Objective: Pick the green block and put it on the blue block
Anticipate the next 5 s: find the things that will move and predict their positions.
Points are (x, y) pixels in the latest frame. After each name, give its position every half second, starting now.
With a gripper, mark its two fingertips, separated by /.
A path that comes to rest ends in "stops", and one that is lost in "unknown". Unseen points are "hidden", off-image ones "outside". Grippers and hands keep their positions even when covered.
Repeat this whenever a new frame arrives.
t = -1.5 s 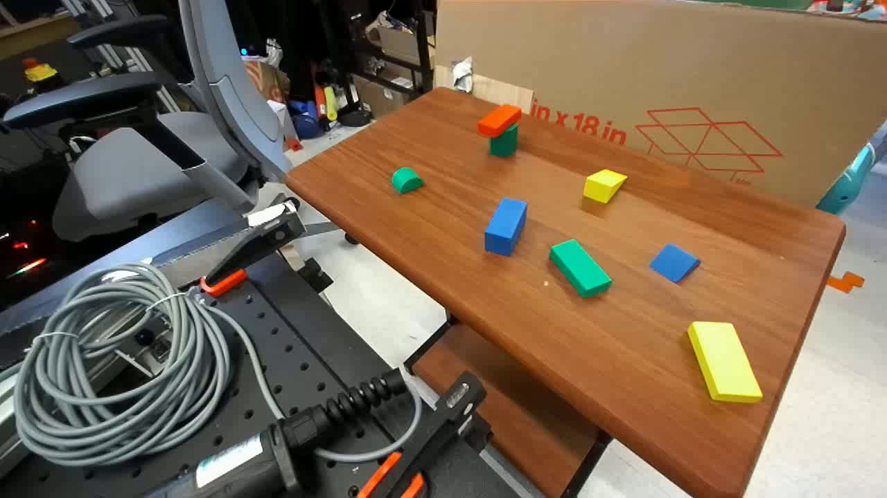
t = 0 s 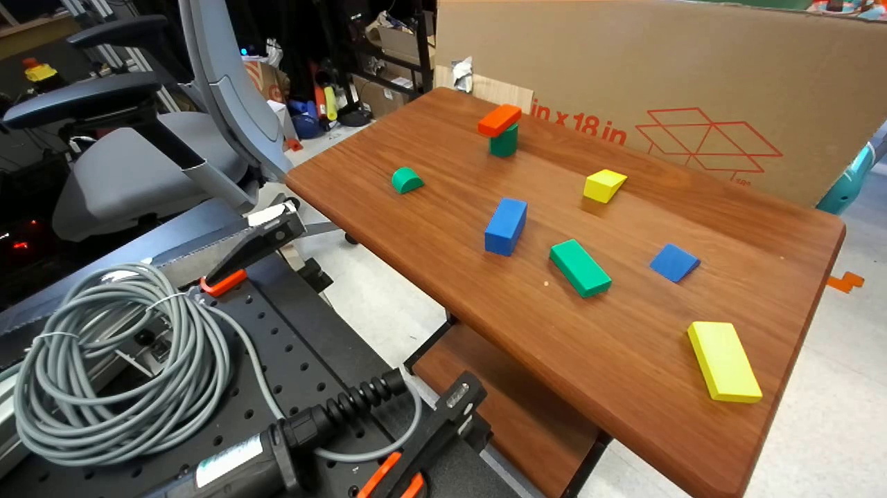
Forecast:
gripper: outside outside outside outside (770, 138)/(610, 162) (715, 207)/(606, 233) (675, 254)/(588, 282) (641, 264)/(559, 288) (611, 238)/(529, 254) (621, 246)/(541, 265) (616, 273)/(559, 289)

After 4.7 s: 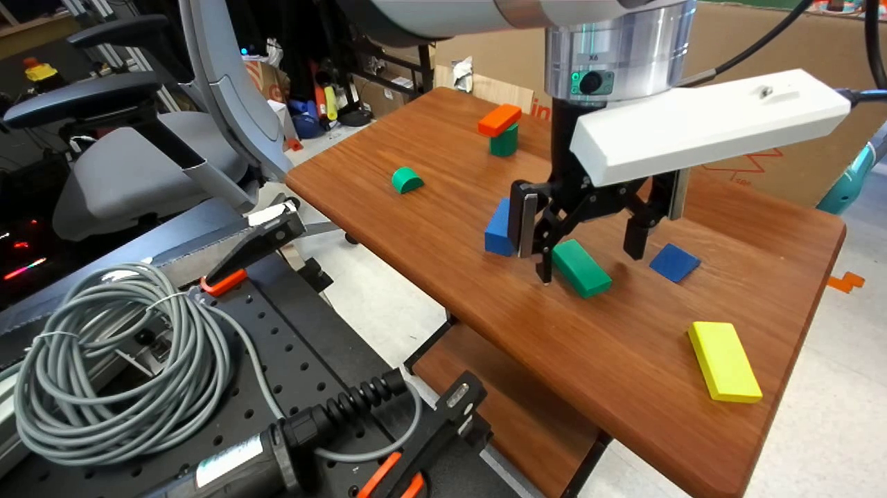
green rectangular block: (581, 268) (590, 267) (562, 254) (525, 238) (493, 223) (470, 198) (467, 182) (483, 183) (479, 200) stops
blue rectangular block: (506, 227) (506, 227) (498, 224) (488, 220) stops
gripper: (626, 257)/(545, 278) (612, 275)/(570, 287) (604, 276)/(575, 283) (540, 259)/(510, 260) (512, 240)/(481, 236) (471, 220)/(445, 210) (475, 190)/(452, 178) (487, 202)/(465, 188) (481, 220)/(461, 206) (497, 223)/(451, 193) (538, 205)/(470, 171)

